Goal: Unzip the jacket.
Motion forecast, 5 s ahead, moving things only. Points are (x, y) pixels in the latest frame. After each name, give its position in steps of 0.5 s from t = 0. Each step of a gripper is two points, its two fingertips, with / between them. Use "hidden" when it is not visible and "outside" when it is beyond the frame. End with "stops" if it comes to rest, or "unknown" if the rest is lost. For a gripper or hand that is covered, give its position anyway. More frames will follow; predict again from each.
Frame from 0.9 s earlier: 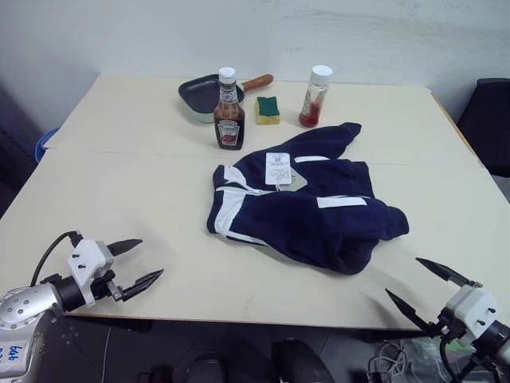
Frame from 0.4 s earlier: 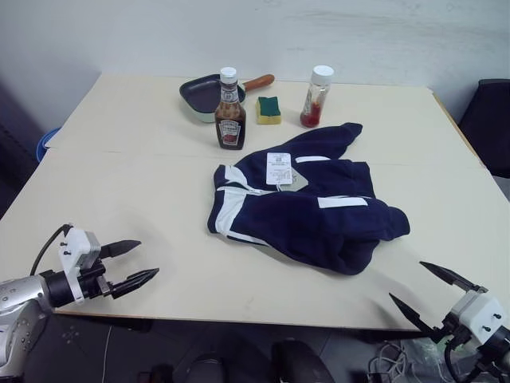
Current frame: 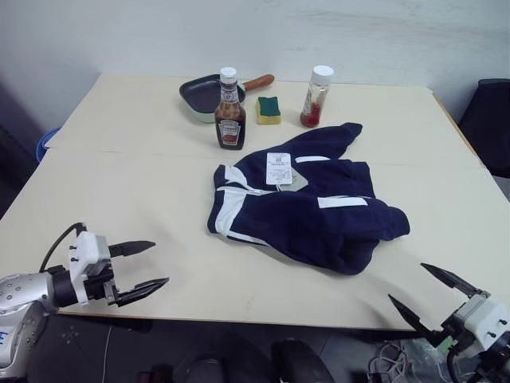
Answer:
navy jacket with white trim: (307, 203) (307, 203) (304, 207) (279, 256) (267, 276) (264, 274) stops
paper hang tags: (284, 172) (284, 172) (280, 174) (254, 213) (245, 229) (244, 227) (237, 227) (234, 226) (229, 221) (247, 201) (285, 184)
left gripper: (155, 243)/(169, 278) (233, 218)/(241, 252) (236, 229)/(237, 233) (193, 284)/(192, 296) (171, 255)/(172, 284) (203, 230)/(204, 267) (213, 240)/(212, 278) (209, 240)/(211, 278) (208, 239)/(212, 276) (210, 238)/(215, 274) (214, 236)/(219, 273)
right gripper: (421, 263)/(388, 294) (383, 222)/(359, 257) (363, 262)/(355, 271) (363, 321)/(359, 329) (363, 275)/(356, 300) (297, 219)/(285, 237) (244, 237)/(240, 242) (217, 242)/(215, 246) (220, 234)/(220, 238) (245, 213)/(245, 216) (291, 194)/(290, 198)

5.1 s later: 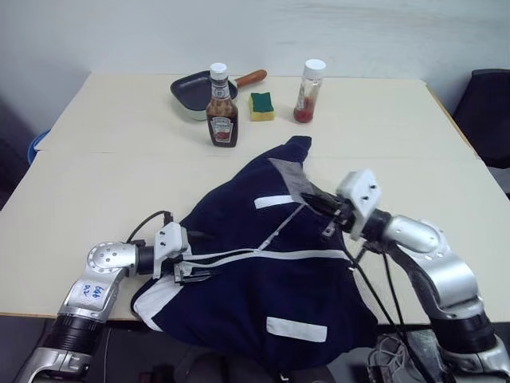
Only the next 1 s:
paper hang tags: (293, 182) (430, 211) (432, 223)
right gripper: (301, 192)/(300, 195) (429, 216)/(426, 219) (423, 232)/(422, 235)

